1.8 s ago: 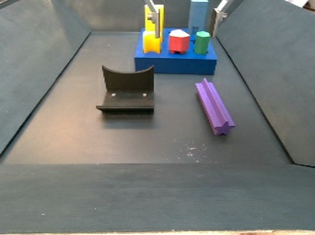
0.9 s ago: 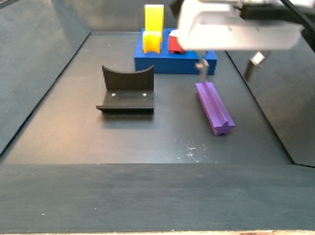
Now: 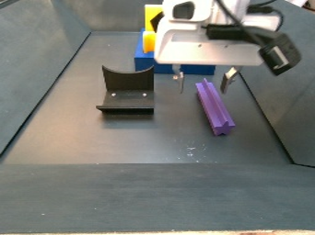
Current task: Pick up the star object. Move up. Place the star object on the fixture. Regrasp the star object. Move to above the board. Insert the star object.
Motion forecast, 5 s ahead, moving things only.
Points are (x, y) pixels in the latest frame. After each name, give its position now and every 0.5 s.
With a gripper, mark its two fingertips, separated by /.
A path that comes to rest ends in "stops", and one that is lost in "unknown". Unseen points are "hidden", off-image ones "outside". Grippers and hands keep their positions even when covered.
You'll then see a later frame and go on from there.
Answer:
purple star peg: (215, 107) (215, 107) (215, 107) (217, 107) (216, 104) (214, 102) (218, 91) (221, 79) (226, 64) (232, 47) (229, 33)
gripper: (182, 92)/(219, 92) (190, 100)/(225, 100) (194, 106)/(228, 104) (205, 106)/(220, 105) (203, 102)/(218, 101) (203, 102)/(217, 101) (205, 92)/(220, 91) (207, 80)/(223, 79) (209, 65)/(227, 65) (214, 48)/(232, 48) (215, 29)/(234, 29)

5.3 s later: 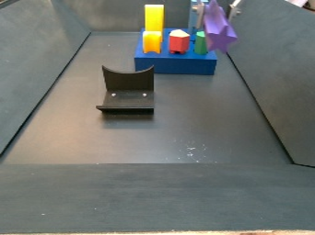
purple star peg: (218, 27) (199, 25) (181, 24) (168, 24) (160, 26) (150, 28) (139, 29) (132, 30) (130, 39) (133, 64) (127, 73)
gripper: (202, 27)/(222, 29) (185, 25)/(204, 27) (170, 24)/(189, 27) (157, 23)/(176, 26) (148, 22)/(167, 24) (140, 21)/(159, 22) (129, 20)/(148, 21) (122, 20)/(141, 21) (122, 30)/(140, 30) (124, 56)/(141, 56) (120, 66)/(136, 66)

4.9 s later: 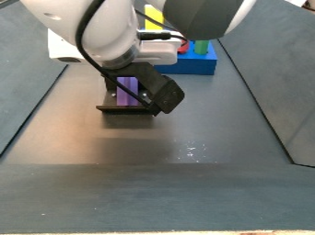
gripper: (121, 66)/(137, 66) (108, 66)/(143, 66) (103, 46)/(142, 47) (98, 19)/(141, 20) outside outside outside outside outside outside outside

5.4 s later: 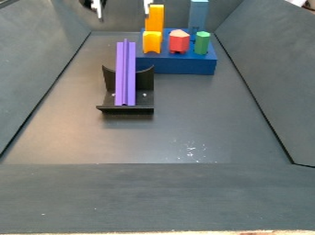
purple star peg: (125, 73) (125, 73) (127, 72) (130, 63) (133, 43) (134, 22) (143, 7) (157, 2) hidden hidden hidden
gripper: (105, 20)/(145, 16) (108, 44)/(145, 42) (118, 59)/(139, 57) (122, 50)/(138, 48) (123, 26)/(141, 24) outside outside outside outside outside outside

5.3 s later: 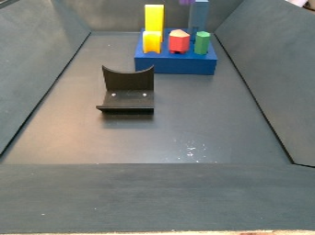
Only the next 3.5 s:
purple star peg: (186, 1) (190, 6) (194, 12) (197, 15) (198, 16) (199, 17) (200, 18) (194, 22)
gripper: outside outside outside outside outside outside outside/(207, 1) (190, 11)/(201, 13)

